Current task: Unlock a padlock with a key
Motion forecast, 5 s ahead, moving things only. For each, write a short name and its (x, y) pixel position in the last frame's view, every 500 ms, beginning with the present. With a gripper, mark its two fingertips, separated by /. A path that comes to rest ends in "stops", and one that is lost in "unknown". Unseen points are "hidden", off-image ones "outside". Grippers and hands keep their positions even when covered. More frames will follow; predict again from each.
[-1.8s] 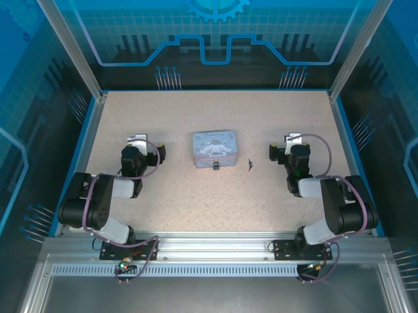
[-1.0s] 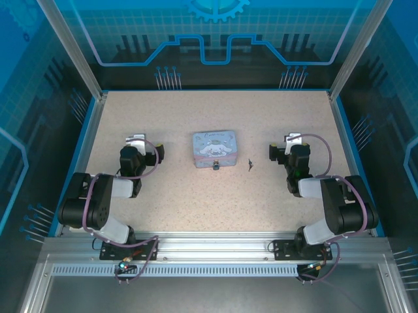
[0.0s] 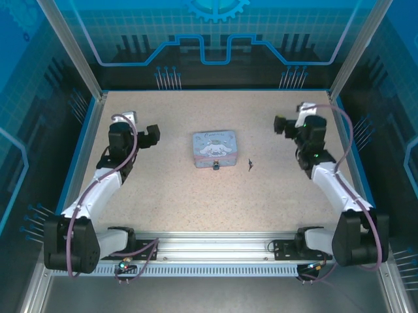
robot's left gripper: (127, 129)/(150, 125) (152, 140)/(174, 135) (173, 160)/(193, 155) (179, 159)/(199, 154) (180, 160)/(200, 154) (180, 159)/(200, 154) (180, 159)/(200, 154) (180, 160)/(200, 154) (180, 160)/(200, 154) (181, 160)/(201, 155) (184, 155)/(203, 147)
robot's right gripper: (284, 114)/(309, 117) (259, 127)/(278, 133) (237, 154)/(254, 160) (251, 163)/(261, 164) (249, 162)/(257, 162) (247, 165)/(254, 165) (248, 165)/(254, 165) (249, 165)/(254, 165) (253, 163)/(257, 163) (255, 161)/(255, 161) (251, 159)/(251, 159)

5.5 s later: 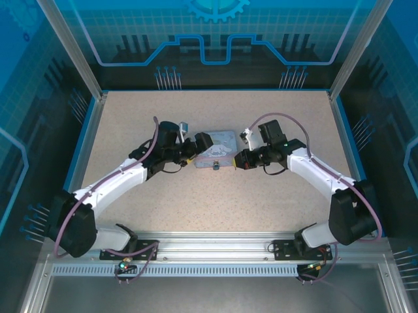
small keys on a ring: (235, 164) (225, 164) (213, 155) (213, 156) (215, 156) (216, 155) (217, 152) (214, 139) (205, 130) stops
robot's left gripper: (195, 150)/(211, 140) (204, 159)/(211, 140) (214, 158)/(215, 138) (217, 151)/(217, 138) (217, 151)/(217, 141) (217, 148)/(217, 144) (217, 144)/(217, 144) (212, 128)/(212, 128) (200, 119)/(200, 119) (198, 117)/(198, 116) (197, 116)/(197, 116)
robot's right gripper: (235, 161)/(235, 161) (224, 160)/(224, 160) (214, 150)/(214, 150) (213, 152)/(213, 152) (215, 153)/(215, 153) (216, 154)/(216, 154) (218, 151)/(227, 152) (224, 141)/(231, 148) (217, 130)/(220, 136) (208, 122)/(210, 127) (206, 123)/(207, 126)

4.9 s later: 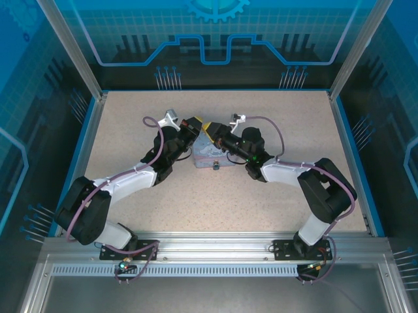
small keys on a ring: (202, 128) (202, 128) (204, 130) (208, 132) (209, 132) (209, 132) (209, 132) (210, 132) (210, 131) (210, 124) (208, 121)
robot's left gripper: (197, 116)/(197, 116) (197, 116)/(197, 116) (196, 121)/(202, 113) (192, 115)/(197, 107) (205, 123)/(208, 119) (208, 121)/(209, 118) (209, 122)/(210, 120) (209, 122)/(209, 122) (207, 120)/(207, 120) (207, 110)/(207, 110) (204, 107)/(204, 107)
robot's right gripper: (206, 123)/(207, 126) (205, 124)/(205, 126) (206, 126)/(206, 126) (213, 126)/(213, 126) (212, 127)/(212, 127) (213, 127)/(213, 127) (213, 127)/(213, 127) (213, 124)/(215, 129) (220, 110)/(232, 122) (233, 127)/(247, 137) (221, 118)/(224, 124)

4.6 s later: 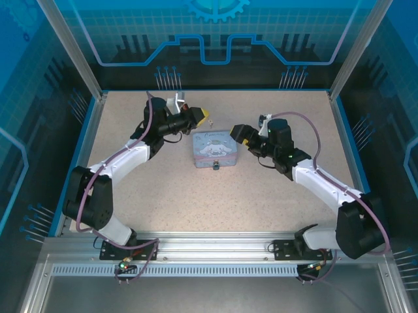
small keys on a ring: (210, 122) (208, 121) (206, 120) (206, 120) (205, 120) (205, 120) (204, 121) (203, 121) (204, 122) (204, 123) (219, 130)
robot's left gripper: (207, 110)/(207, 110) (203, 108)/(203, 108) (202, 109)/(202, 109) (201, 108)/(201, 108) (201, 108)/(201, 108) (202, 111)/(202, 111) (200, 110)/(200, 110) (200, 110)/(200, 110) (200, 112)/(200, 112) (197, 114)/(199, 111) (179, 120)/(189, 110)
robot's right gripper: (233, 128)/(244, 137) (217, 115)/(220, 121) (210, 111)/(211, 115) (207, 113)/(208, 115) (207, 113)/(208, 115) (206, 115)/(206, 117) (206, 117)/(206, 118) (206, 117)/(206, 117) (207, 119)/(207, 119) (207, 119)/(207, 119) (220, 128)/(220, 128)

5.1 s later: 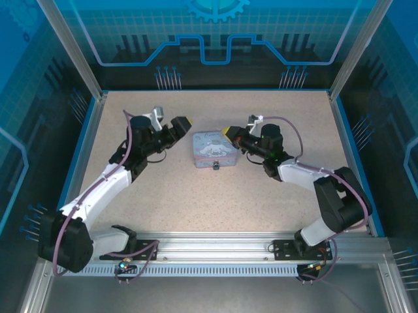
small keys on a ring: (222, 132) (232, 142) (231, 148) (227, 141) (227, 140) (227, 140) (228, 140) stops
light blue cartoon tin box: (215, 149) (215, 149) (214, 148) (211, 141) (211, 140) (213, 138) stops
small padlock: (216, 166) (216, 166) (215, 164) (212, 157) (212, 156) hidden hidden hidden hidden hidden hidden
robot's left gripper: (179, 128)/(189, 119) (200, 170)/(218, 169) (204, 167)/(223, 168) (204, 155)/(223, 155) (204, 156)/(223, 158) (210, 152)/(230, 155) (213, 149)/(231, 148) (216, 150)/(231, 146) (217, 151)/(229, 145) (212, 153)/(223, 147) (214, 154)/(222, 150)
robot's right gripper: (225, 128)/(225, 128) (236, 139)/(236, 139) (234, 147)/(234, 147) (229, 137)/(229, 137) stops

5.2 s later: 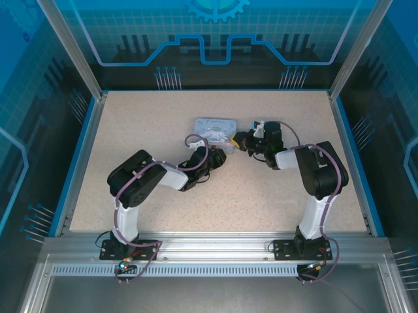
light blue cartoon tin box: (215, 136) (215, 135) (216, 135) (217, 134) (217, 134) (219, 133) (221, 132) (223, 130) stops
robot's left gripper: (214, 154)/(221, 150) (213, 154)/(219, 151) (214, 153)/(217, 152) (212, 151)/(219, 148) (199, 150)/(213, 144) (201, 147)/(218, 144) (205, 143)/(222, 144) (209, 141)/(227, 143) (216, 141)/(232, 142) (219, 142)/(233, 139) (216, 141)/(228, 134)

